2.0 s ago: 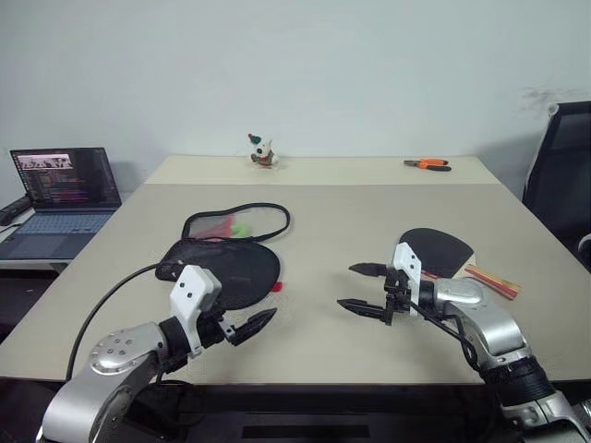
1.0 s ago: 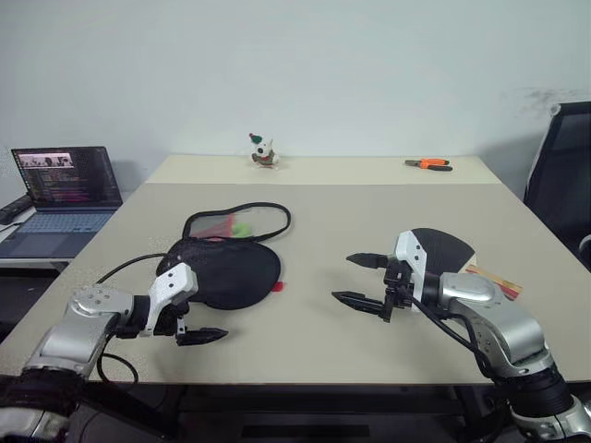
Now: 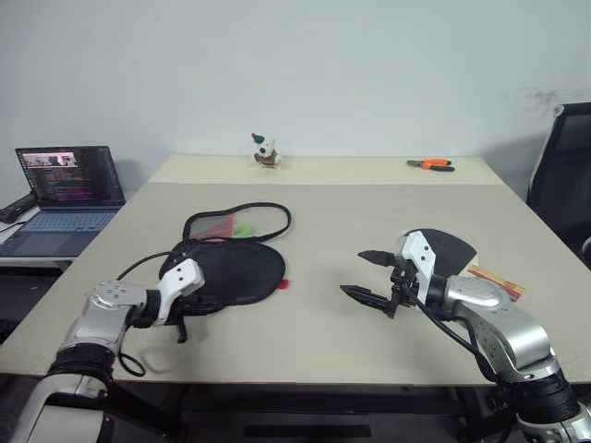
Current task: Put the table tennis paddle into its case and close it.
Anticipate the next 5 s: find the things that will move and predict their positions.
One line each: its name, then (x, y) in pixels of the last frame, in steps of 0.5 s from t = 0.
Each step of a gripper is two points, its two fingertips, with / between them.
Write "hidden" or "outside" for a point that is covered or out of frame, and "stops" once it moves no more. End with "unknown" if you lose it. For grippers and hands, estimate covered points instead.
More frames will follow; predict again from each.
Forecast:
black and red paddle case: (230, 254) (253, 258) (251, 259) (252, 259) (252, 259) (251, 259) (250, 259) (268, 251) (308, 256) (324, 257) (321, 253)
green ring zipper pull: (242, 232) (239, 239) (237, 239) (239, 239) (238, 239) (236, 239) (236, 239) (243, 239) (271, 238) (284, 240) (286, 240)
left gripper: (225, 305)/(217, 299) (306, 289)/(296, 284) (298, 296)/(286, 292) (248, 299)/(231, 282) (241, 303)/(228, 286) (241, 300)/(228, 282) (242, 297)/(229, 279) (252, 292)/(239, 274) (263, 278)/(252, 258) (254, 269)/(243, 251) (256, 269)/(244, 250)
right gripper: (339, 286)/(357, 254) (346, 284)/(364, 252) (340, 285)/(359, 256) (315, 279)/(337, 262) (300, 278)/(320, 259) (290, 278)/(308, 265) (297, 276)/(306, 268) (325, 253)/(327, 248) (374, 254)/(375, 250) (392, 248)/(393, 243) (386, 234)/(387, 229)

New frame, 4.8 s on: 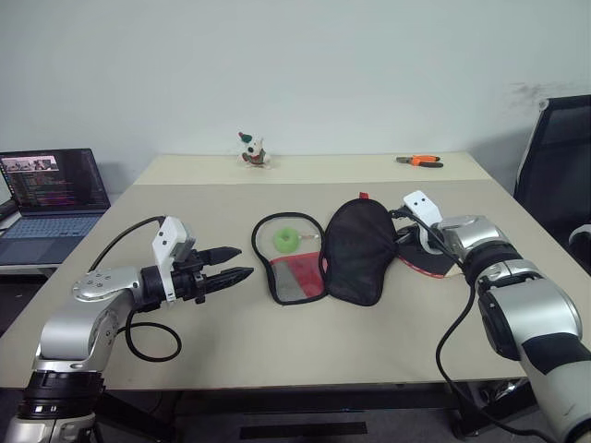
black and red paddle case: (325, 253) (316, 253) (319, 257) (318, 258) (316, 258) (315, 258) (314, 258) (311, 258) (312, 258) (315, 258) (317, 258)
table tennis paddle: (443, 258) (443, 258) (444, 258) (442, 257) (439, 257) (430, 260) (420, 263) (416, 261) (394, 250) (353, 243) (353, 246)
left gripper: (254, 269)/(243, 250) (259, 269)/(247, 250) (268, 267)/(256, 249) (277, 265)/(267, 246) (279, 266)/(269, 246) (279, 266)/(269, 246) (280, 266)/(269, 247) (278, 270)/(266, 250) (272, 271)/(260, 252) (266, 271)/(253, 252) (266, 271)/(252, 252)
right gripper: (392, 238)/(393, 234) (376, 228)/(378, 223) (429, 243)/(441, 223) (462, 271)/(476, 250) (461, 280)/(475, 268) (443, 286)/(456, 277) (425, 290)/(437, 284) (419, 286)/(432, 280) (396, 275)/(409, 271) (354, 266)/(367, 262) (349, 263)/(365, 259)

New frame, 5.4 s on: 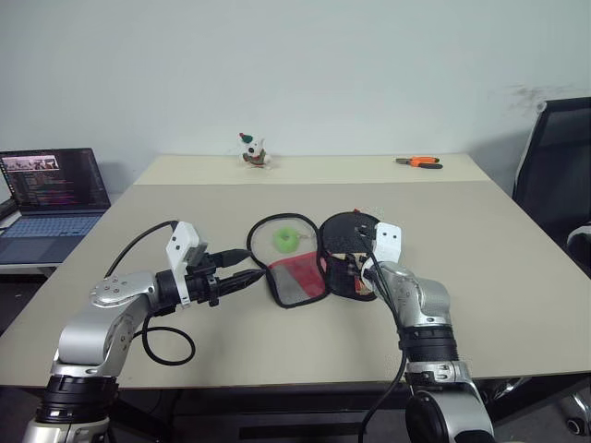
black and red paddle case: (319, 258) (320, 258) (323, 258) (329, 257) (342, 254) (356, 252) (358, 252) (351, 252) (340, 253) (326, 258) (323, 277)
table tennis paddle: (354, 249) (356, 250) (358, 250) (361, 250) (359, 250) (357, 250) (360, 250) (353, 250) (341, 250) (327, 255) (325, 272)
green ring zipper pull: (286, 240) (287, 240) (290, 239) (292, 238) (290, 238) (288, 237) (291, 238) (284, 238) (277, 239) (271, 239) (272, 244)
left gripper: (266, 271)/(252, 253) (253, 267)/(242, 256) (243, 261)/(235, 258) (267, 257)/(260, 254) (290, 245)/(283, 242) (314, 233)/(306, 230) (279, 238)/(270, 235) (274, 242)/(266, 240) (263, 252)/(255, 249) (245, 274)/(235, 270) (250, 291)/(241, 286)
right gripper: (345, 260)/(364, 256) (327, 250)/(351, 227) (340, 254)/(359, 228) (353, 256)/(372, 231) (373, 256)/(395, 237) (392, 255)/(417, 243) (374, 258)/(399, 254) (360, 260)/(382, 256) (347, 263)/(360, 258) (333, 269)/(342, 264) (333, 287)/(341, 282)

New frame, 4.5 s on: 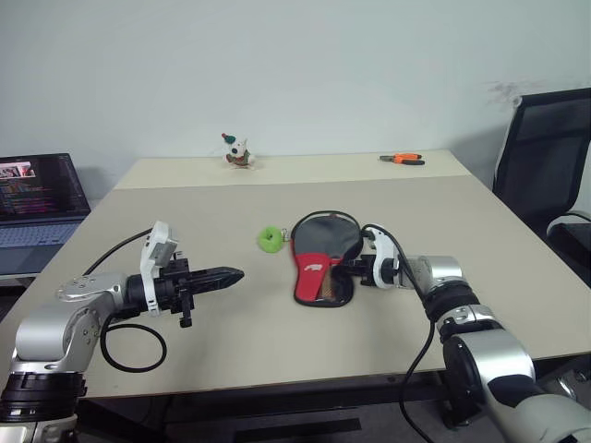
black and red paddle case: (326, 258) (323, 277) (321, 296) (319, 313) (322, 313) (328, 312) stops
table tennis paddle: (327, 255) (325, 272) (323, 290) (321, 304) (325, 304) (331, 304) stops
green ring zipper pull: (271, 239) (272, 244) (273, 249) (273, 253) (277, 252) (283, 250) (283, 250) (283, 250) (288, 248) (292, 247) (289, 243)
left gripper: (245, 274)/(235, 270) (250, 291)/(241, 286) (256, 308)/(246, 302) (260, 321)/(250, 315) (259, 314)/(250, 309) (262, 286)/(249, 276) (275, 264)/(255, 252) (289, 259)/(266, 247) (296, 258)/(277, 247) (297, 255)/(285, 247) (290, 251)/(284, 246)
right gripper: (333, 269)/(342, 264) (333, 287)/(341, 282) (333, 305)/(341, 301) (332, 320)/(340, 317) (336, 320)/(349, 308) (321, 303)/(340, 287) (308, 296)/(331, 281) (309, 297)/(332, 282) (311, 295)/(334, 281) (312, 298)/(335, 283) (311, 304)/(335, 287)

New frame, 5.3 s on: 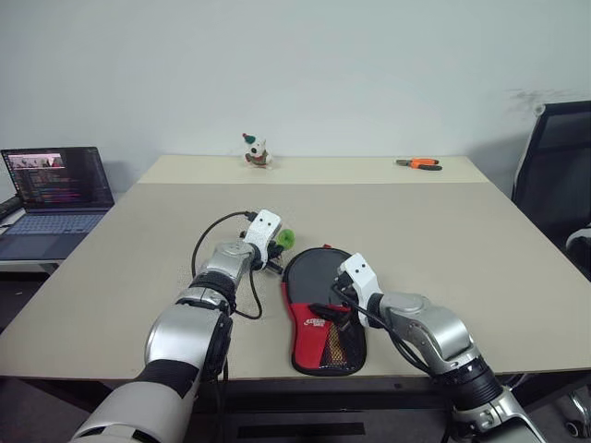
black and red paddle case: (325, 309) (328, 311) (331, 313) (333, 315) (335, 317) (333, 316) (328, 315) (331, 316) (340, 315) (337, 315) (331, 314)
table tennis paddle: (328, 301) (330, 303) (333, 304) (335, 306) (338, 308) (336, 308) (331, 306) (332, 307) (341, 306) (338, 306) (332, 305)
green ring zipper pull: (284, 240) hidden hidden hidden (384, 262) (386, 260) (381, 264) (389, 264) (397, 264) (394, 264) (386, 262)
left gripper: (284, 247)/(279, 243) (307, 236)/(305, 232) (335, 244)/(332, 240) (360, 252)/(357, 248) (386, 260)/(383, 256) (390, 260)/(386, 253) (383, 263)/(380, 242) (320, 242)/(307, 219) (295, 275)/(282, 254) (296, 281)/(283, 260) (301, 281)/(289, 258)
right gripper: (307, 306)/(332, 288) (310, 326)/(333, 302) (314, 334)/(337, 307) (315, 338)/(338, 311) (317, 342)/(340, 315) (314, 341)/(337, 314) (308, 340)/(331, 313) (319, 327)/(340, 302) (359, 296)/(381, 280) (357, 294)/(380, 282) (340, 290)/(365, 275)

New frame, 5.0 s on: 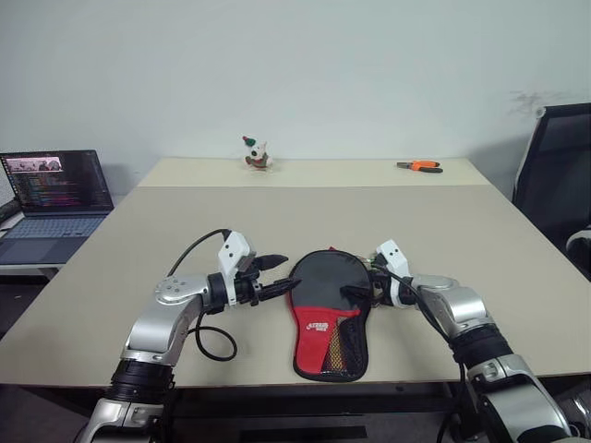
black and red paddle case: (331, 314) (334, 314) (334, 314) (335, 314) (335, 314) (335, 314) (343, 315) (350, 316) (356, 316) (361, 317) (365, 317)
table tennis paddle: (332, 305) (335, 305) (336, 305) (337, 305) (337, 305) (337, 305) (344, 307) (352, 307) (357, 308) (363, 309) (367, 309)
green ring zipper pull: (386, 262) (387, 262) (387, 262) (388, 262) (387, 262) (385, 263) (395, 276) (407, 307) (417, 349) (412, 393) (409, 416)
left gripper: (301, 281)/(289, 258) (309, 278)/(298, 257) (323, 284)/(315, 265) (332, 300)/(325, 273) (328, 315)/(323, 283) (327, 321)/(323, 288) (333, 324)/(330, 290) (341, 325)/(338, 290) (346, 326)/(344, 291) (352, 325)/(349, 291) (356, 325)/(352, 291)
right gripper: (340, 290)/(365, 275) (360, 290)/(380, 272) (377, 289)/(395, 270) (384, 280)/(402, 259) (381, 279)/(396, 254) (380, 277)/(389, 259) (394, 285)/(398, 274) (404, 316)/(407, 306) (415, 360)/(416, 348) (413, 405)/(414, 389) (410, 429)/(411, 412)

